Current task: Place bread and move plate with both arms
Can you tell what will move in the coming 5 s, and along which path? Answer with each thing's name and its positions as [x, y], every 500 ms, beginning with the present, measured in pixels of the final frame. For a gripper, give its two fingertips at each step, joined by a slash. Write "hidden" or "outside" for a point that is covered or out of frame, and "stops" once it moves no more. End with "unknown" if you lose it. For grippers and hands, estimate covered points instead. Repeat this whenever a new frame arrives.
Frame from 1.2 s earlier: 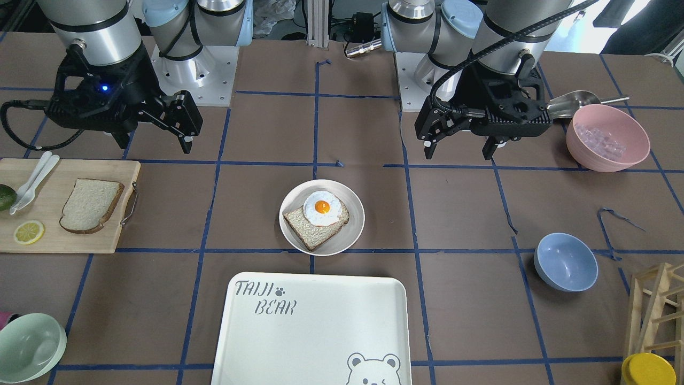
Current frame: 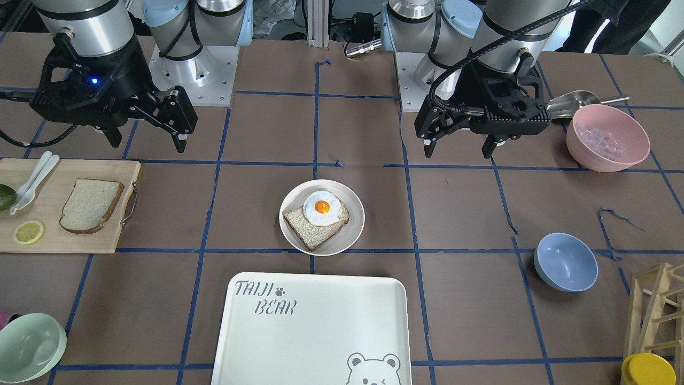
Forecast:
robot's right gripper: [181, 148]/[121, 143] [179, 141]/[118, 136] [182, 140]/[122, 134] [185, 142]/[128, 135] [157, 169]/[104, 161] [118, 193]/[74, 186] [120, 194]/[80, 188] [120, 201]/[87, 196] [116, 206]/[88, 202] [114, 208]/[93, 205] [109, 208]/[101, 207]

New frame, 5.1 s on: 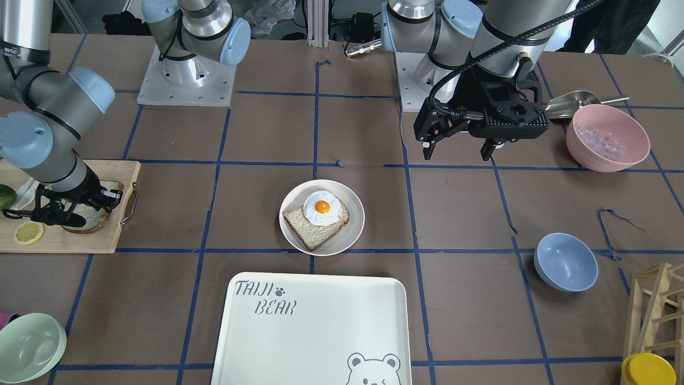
plain bread slice: [91, 205] [94, 210] [97, 215] [114, 217] [178, 213] [242, 208] [297, 204] [305, 205] [308, 207] stops
robot's right gripper: [107, 208]/[101, 207] [97, 209]/[95, 208] [95, 207]/[94, 207] [114, 197]/[113, 197] [164, 189]/[162, 189] [266, 185]/[264, 185] [314, 187]/[313, 187] [323, 189]/[322, 189] [324, 191]/[323, 191] [325, 195]/[324, 195] [323, 196]/[322, 196]

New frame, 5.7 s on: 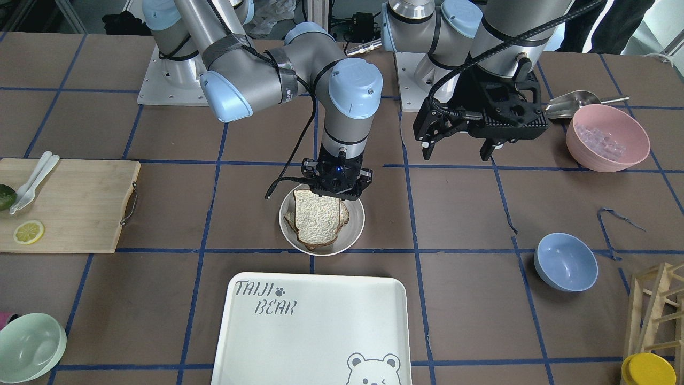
plain bread slice: [317, 217] [317, 217] [317, 217] [317, 217] [318, 217] [318, 217] [316, 241] [314, 265] [312, 288] [311, 313] [309, 338]
round white plate: [322, 217] [322, 217] [322, 217] [322, 217] [323, 217] [324, 217] [325, 241] [326, 265] [327, 288] [325, 312] [323, 335]
egg-topped bread slice: [316, 222] [316, 222] [316, 222] [316, 222] [317, 222] [318, 222] [319, 246] [319, 269] [320, 293] [318, 316] [316, 339]
fried egg: hidden hidden hidden hidden hidden hidden hidden hidden [327, 278] [325, 300] [324, 323]
robot's left gripper: [479, 157]/[427, 156] [467, 167]/[418, 166] [434, 184]/[393, 185] [398, 196]/[362, 199] [380, 206]/[349, 210] [365, 210]/[359, 211] [365, 211]/[363, 212] [370, 223]/[369, 223] [374, 271]/[372, 271] [372, 315]/[370, 316] [367, 318]/[365, 318]
robot's right gripper: [344, 195]/[321, 191] [305, 192]/[269, 190] [226, 159]/[173, 161] [195, 142]/[136, 146] [187, 131]/[129, 138] [179, 132]/[122, 138] stops

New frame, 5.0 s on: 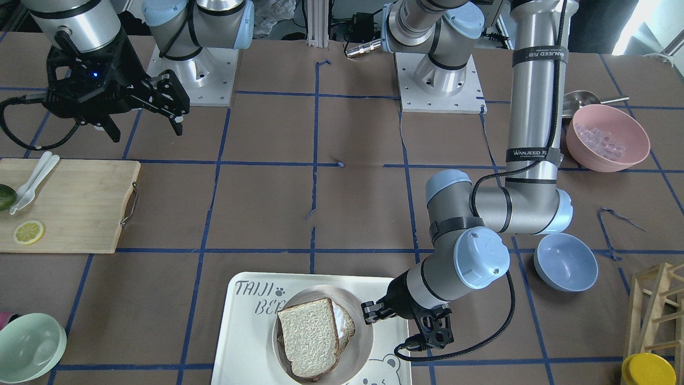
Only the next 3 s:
robot's left gripper: [367, 318]/[365, 318] [378, 315]/[358, 318] [394, 257]/[364, 260] [416, 171]/[371, 172] [441, 147]/[392, 143] [456, 147]/[406, 143] [458, 148]/[407, 144]

